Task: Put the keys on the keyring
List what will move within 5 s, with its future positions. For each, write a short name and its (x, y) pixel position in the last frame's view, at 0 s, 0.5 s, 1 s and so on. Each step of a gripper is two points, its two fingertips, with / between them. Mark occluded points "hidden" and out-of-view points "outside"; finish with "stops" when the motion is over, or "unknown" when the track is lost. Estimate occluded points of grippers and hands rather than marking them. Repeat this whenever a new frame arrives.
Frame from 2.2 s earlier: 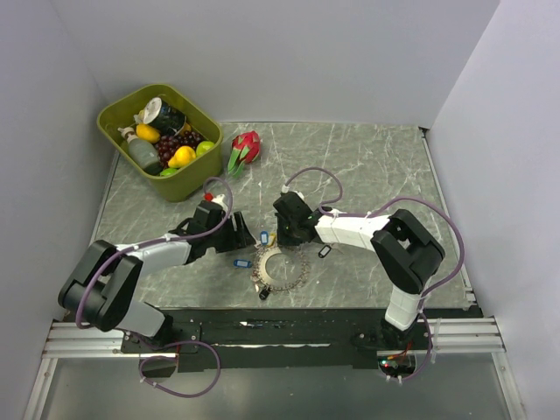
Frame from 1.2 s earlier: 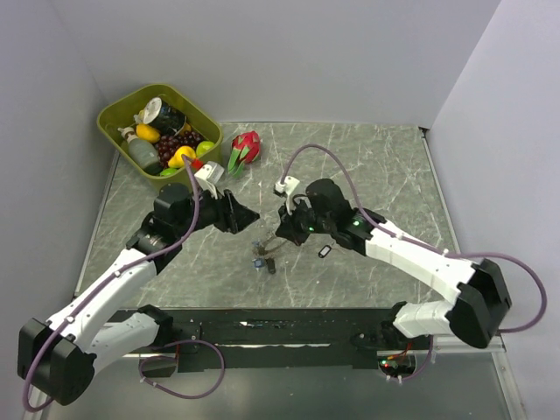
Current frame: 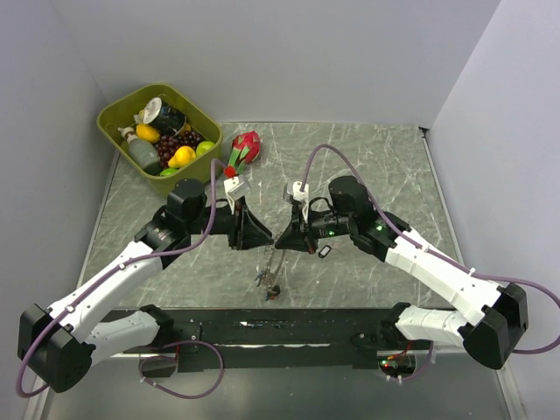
large metal keyring with tagged keys: (274, 264) (275, 262) (275, 261) (275, 258) (272, 252) (268, 246) (268, 252) (272, 256) stops
robot's left gripper: (271, 234)/(273, 241) (273, 240)/(275, 245) (277, 245)/(277, 245) (277, 246)/(277, 246) (271, 243)/(271, 243) (264, 252)/(264, 252) (264, 261)/(264, 261) (265, 257)/(265, 257) stops
robot's right gripper: (275, 245)/(275, 245) (276, 243)/(276, 243) (277, 243)/(277, 243) (286, 233)/(294, 208) (291, 236)/(298, 208) (291, 244)/(294, 215) (291, 242)/(296, 213) (284, 257)/(280, 232) (276, 260)/(272, 244) (269, 257)/(267, 247) (273, 261)/(270, 245)

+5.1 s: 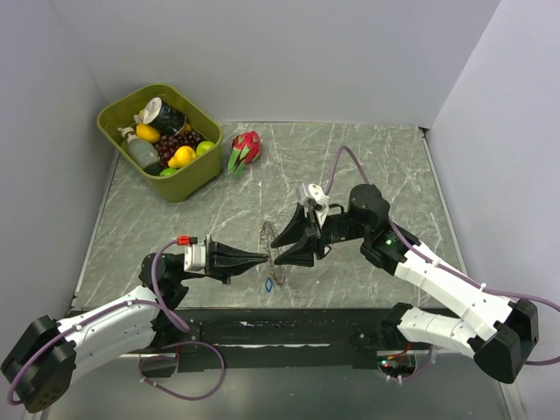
large metal keyring with tagged keys: (272, 255) (273, 257) (272, 255) (268, 265) (274, 269) (284, 261) (280, 268) (279, 259) (274, 261) (272, 262) (270, 263)
robot's left gripper: (267, 257)/(267, 257) (267, 257)/(267, 257) (266, 256)/(266, 256) (267, 239)/(269, 255) (277, 233)/(277, 244) (279, 247)/(277, 258) (283, 253)/(283, 254) (281, 251)/(281, 251) (269, 250)/(269, 250) (271, 247)/(271, 247) (267, 252)/(267, 252)
robot's right gripper: (273, 261)/(270, 245) (271, 261)/(268, 246) (266, 253)/(266, 253) (268, 243)/(268, 243) (279, 250)/(279, 250) (282, 249)/(282, 249) (281, 250)/(281, 250) (289, 238)/(299, 216) (303, 223)/(318, 207) (292, 250)/(297, 226) (298, 223)/(317, 210)

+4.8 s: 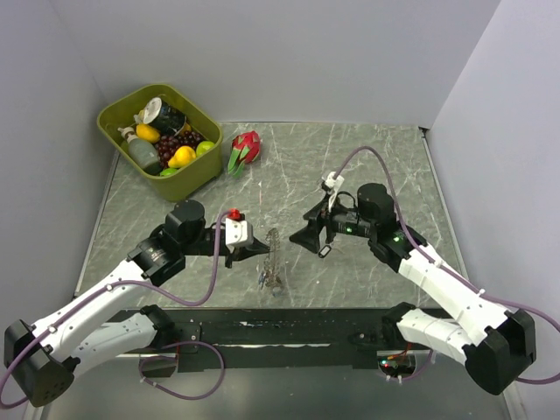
large metal keyring with tagged keys: (272, 260) (265, 270) (265, 266) (263, 271) (263, 273) (263, 272) (263, 272) (261, 269) (258, 262) stops
key with black tag: (326, 251) (326, 251) (326, 251) (326, 251) (326, 251) (325, 250) (323, 246) (311, 236) (296, 241) (271, 252) (262, 256)
robot's left gripper: (269, 250)/(269, 250) (265, 256)/(265, 256) (264, 258)/(264, 258) (263, 261)/(263, 261) (263, 262)/(263, 262) (263, 262)/(263, 262) (263, 262)/(263, 262) (260, 255)/(260, 255) (257, 250)/(257, 250) stops
robot's right gripper: (290, 236)/(303, 216) (314, 222)/(333, 221) (322, 239)/(334, 240) (321, 239)/(332, 241) (323, 236)/(338, 238) (326, 243)/(332, 244) (327, 239)/(327, 239) (311, 231)/(311, 231) (293, 234)/(293, 234) (271, 244)/(271, 244) (261, 249)/(261, 249)

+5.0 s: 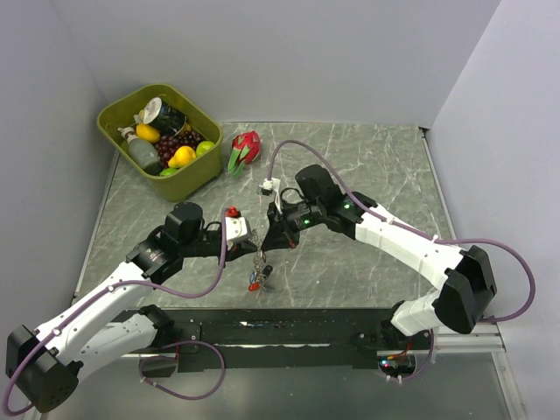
large metal keyring with tagged keys: (259, 261) (259, 261) (258, 262) (258, 259) (267, 263) (267, 266) (264, 264) (264, 267) (267, 263) (273, 265) (275, 267)
key with black tag: (263, 255) (261, 256) (261, 255) (262, 256) (270, 260) (269, 265) (265, 263) (266, 264) (270, 282) (276, 264) (280, 265)
robot's left gripper: (257, 248)/(257, 248) (256, 249)/(256, 249) (255, 248)/(255, 248) (256, 248)/(256, 248) (263, 251)/(263, 251) (264, 254)/(264, 254) (263, 253)/(263, 253) (263, 253)/(263, 253) (262, 235)/(264, 246) (265, 244)/(265, 254) (269, 248)/(267, 259)
robot's right gripper: (261, 249)/(261, 249) (260, 249)/(260, 249) (260, 247)/(260, 247) (261, 248)/(262, 247) (283, 251)/(295, 222) (275, 256)/(275, 235) (266, 263)/(265, 251) (264, 254)/(264, 254) (266, 250)/(266, 250) (275, 255)/(275, 255) (276, 255)/(276, 255)

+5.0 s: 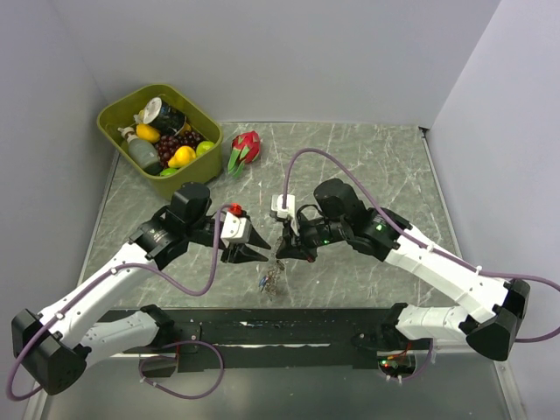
large metal keyring with tagged keys: (275, 267) (277, 268) (278, 269) (278, 269) (279, 268) (279, 268) (279, 265) (278, 260) (279, 258) (276, 258) (276, 253)
key with black tag: (280, 265) (281, 267) (281, 267) (282, 268) (283, 268) (283, 268) (284, 266) (285, 259) (284, 255) (279, 255) (279, 252)
robot's left gripper: (270, 248)/(268, 259) (275, 248)/(273, 256) (278, 248)/(276, 256) (277, 251)/(275, 258) (277, 252)/(275, 259) (279, 252)/(278, 257) (280, 252)/(280, 252) (277, 249)/(277, 249) (277, 244)/(277, 244) stops
robot's right gripper: (276, 255)/(276, 255) (277, 256)/(277, 256) (278, 256)/(278, 256) (278, 256)/(278, 256) (279, 257)/(279, 257) (279, 257)/(279, 257) (279, 262)/(281, 251) (285, 250)/(294, 221) (284, 260)/(288, 229) (282, 255)/(284, 239) (283, 247)/(283, 247)

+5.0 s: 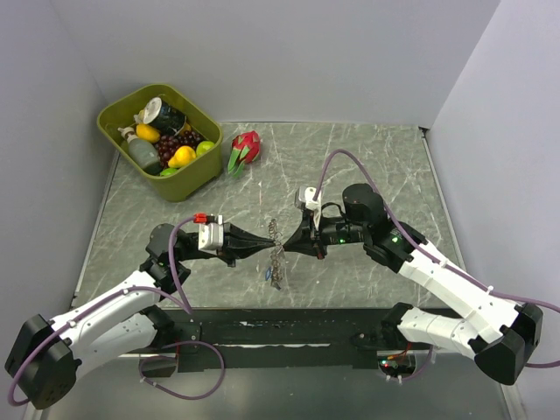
robot's right gripper: (283, 247)/(283, 247) (290, 248)/(292, 233) (278, 244)/(278, 234) (273, 242)/(273, 239) (275, 244)/(275, 239) (275, 243)/(275, 243) (277, 243)/(277, 243) (283, 246)/(283, 246) (283, 246)/(283, 246) (282, 245)/(282, 245) (284, 245)/(287, 230)

